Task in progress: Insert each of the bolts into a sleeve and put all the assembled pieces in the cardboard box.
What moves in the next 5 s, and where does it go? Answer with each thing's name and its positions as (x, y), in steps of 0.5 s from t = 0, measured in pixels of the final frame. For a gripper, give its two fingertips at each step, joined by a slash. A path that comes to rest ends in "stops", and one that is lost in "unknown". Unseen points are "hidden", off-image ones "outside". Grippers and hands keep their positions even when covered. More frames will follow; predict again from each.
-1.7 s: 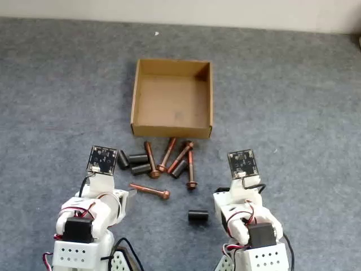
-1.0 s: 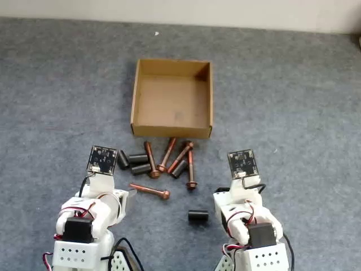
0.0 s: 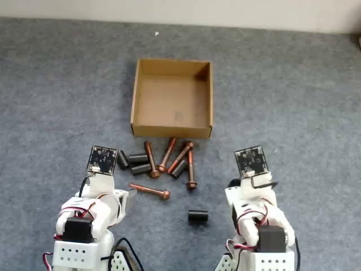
black sleeve: (198, 216) hidden hidden hidden hidden hidden hidden hidden (212, 188) (229, 180) (239, 174)
left gripper: (107, 189)/(136, 190) (107, 189)/(136, 190) (107, 189)/(136, 190) (107, 189)/(136, 190) (107, 189)/(136, 190) (107, 189)/(136, 190) (107, 189)/(136, 190) (107, 189)/(136, 190) (107, 189)/(136, 190) (107, 188)/(136, 189) (103, 178)/(134, 179)
right gripper: (232, 182)/(240, 180) (219, 197)/(228, 188) (205, 212)/(215, 196) (194, 224)/(204, 203) (194, 225)/(202, 207) (195, 224)/(201, 209) (197, 222)/(200, 210) (200, 213)/(207, 204) (206, 191)/(218, 186) (223, 181)/(235, 179) (233, 175)/(245, 174)

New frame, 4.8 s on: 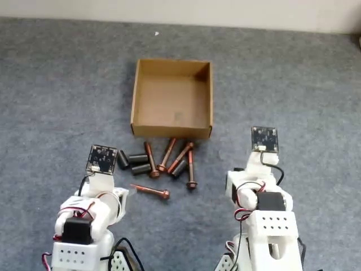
black sleeve: (239, 174) (239, 174) (239, 173) (242, 171) (249, 172) (253, 172) stops
left gripper: (107, 187)/(136, 189) (98, 168)/(130, 169) (97, 161)/(127, 165) (103, 163)/(130, 175) (121, 173)/(138, 196) (137, 180)/(143, 206) (143, 182)/(147, 208) (149, 183)/(151, 209) (152, 186)/(153, 203) (152, 187)/(151, 193) (145, 175)/(147, 181)
right gripper: (233, 175)/(245, 174) (233, 175)/(245, 174) (233, 173)/(246, 173) (236, 172)/(249, 172) (243, 171)/(255, 172) (247, 172)/(259, 173) stops

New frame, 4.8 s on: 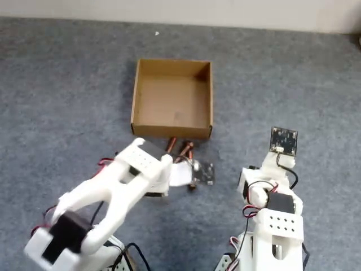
black sleeve: (253, 172) (253, 172) (232, 156) (208, 150) (183, 145) (174, 149) (166, 153) (157, 158) stops
copper bolt: hidden hidden (116, 148) (112, 141) (108, 134) (119, 134) (131, 134) (142, 134) (142, 135) (147, 138) (154, 154)
left gripper: (148, 182)/(148, 188) (141, 165)/(144, 170) (113, 142)/(120, 143) (104, 135)/(113, 133) (96, 128)/(107, 123) (108, 128)/(119, 123) (119, 128)/(131, 123) (131, 129)/(143, 123) (130, 128)/(143, 124) (136, 132)/(149, 128) (143, 146)/(157, 145)
right gripper: (247, 172)/(259, 173) (247, 172)/(259, 173) (225, 156)/(239, 156) (200, 152)/(215, 149) (175, 147)/(190, 142) (166, 152)/(181, 145) (158, 157)/(172, 148) (149, 161)/(163, 150) stops

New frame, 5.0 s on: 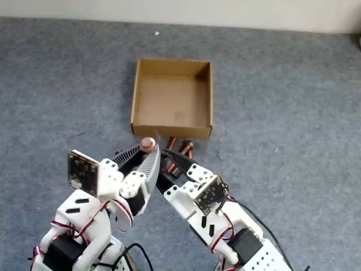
black sleeve: (160, 158) (165, 155) (182, 149) (193, 154) (192, 138) (184, 100) (188, 99) hidden hidden hidden hidden
copper bolt: (154, 154) (165, 155) (182, 149) (193, 154) (192, 138) (185, 103) (188, 103) (193, 110) hidden hidden hidden
left gripper: (143, 146)/(157, 145) (140, 145)/(171, 154) (103, 147)/(132, 146) (88, 169)/(101, 169) (81, 170)/(92, 171) stops
right gripper: (152, 161)/(164, 150) (160, 157)/(174, 144) (174, 148)/(189, 141) (185, 154)/(200, 148) (184, 139)/(199, 134) (177, 103)/(191, 99) (181, 102)/(195, 98) (184, 109)/(200, 104) (179, 114)/(198, 110) (174, 132)/(191, 127) (175, 148)/(191, 144)

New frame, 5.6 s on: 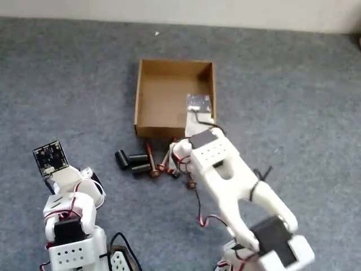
black sleeve: (179, 169) (179, 169) hidden hidden (216, 149) (224, 147) (238, 145) (252, 142) stops
copper bolt: (181, 156) (179, 156) hidden (176, 155) (176, 155) (176, 155) (176, 155) (176, 155) (176, 155) (176, 155) (172, 153)
left gripper: (81, 169)/(91, 170) (81, 169)/(91, 170) (81, 169)/(91, 170) (81, 170)/(91, 171) (81, 173)/(91, 174) (99, 170)/(110, 172) (129, 161)/(140, 166) (159, 152)/(170, 159) (170, 149)/(182, 156) (174, 149)/(182, 155) (171, 147)/(176, 152)
right gripper: (176, 167)/(192, 164) (170, 172)/(185, 169) (173, 170)/(185, 168) (187, 161)/(199, 160) (204, 153)/(217, 154) (217, 147)/(231, 149) (231, 144)/(244, 147) (244, 140)/(258, 145) stops

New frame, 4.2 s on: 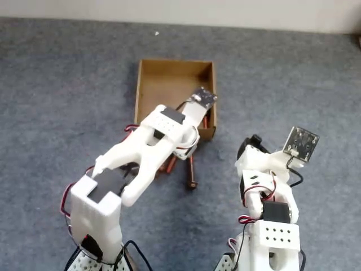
black sleeve: (254, 142) (254, 142) (253, 142) (246, 135) (209, 147) (182, 155) (181, 155) (179, 159) (182, 158) (185, 157) (192, 155)
copper bolt: (176, 155) (176, 155) (169, 152) (164, 148) (160, 136) (161, 137) (172, 139) (169, 138) (175, 146) (181, 153) (192, 155)
left gripper: (171, 149)/(183, 156) (175, 149)/(180, 154) (168, 146)/(174, 151) (164, 139)/(171, 142) (153, 126)/(166, 127) (151, 125)/(164, 125) (160, 131)/(174, 129) (157, 129)/(170, 126) (163, 137)/(177, 137) (169, 144)/(183, 146) (175, 149)/(191, 155)
right gripper: (247, 139)/(261, 145) (247, 139)/(261, 145) (245, 139)/(259, 145) (239, 133)/(253, 137) (202, 148)/(217, 145) (175, 157)/(190, 151) (174, 158)/(187, 150) (171, 161)/(185, 152) (174, 161)/(187, 151) (177, 159)/(190, 149) (186, 155)/(200, 146)

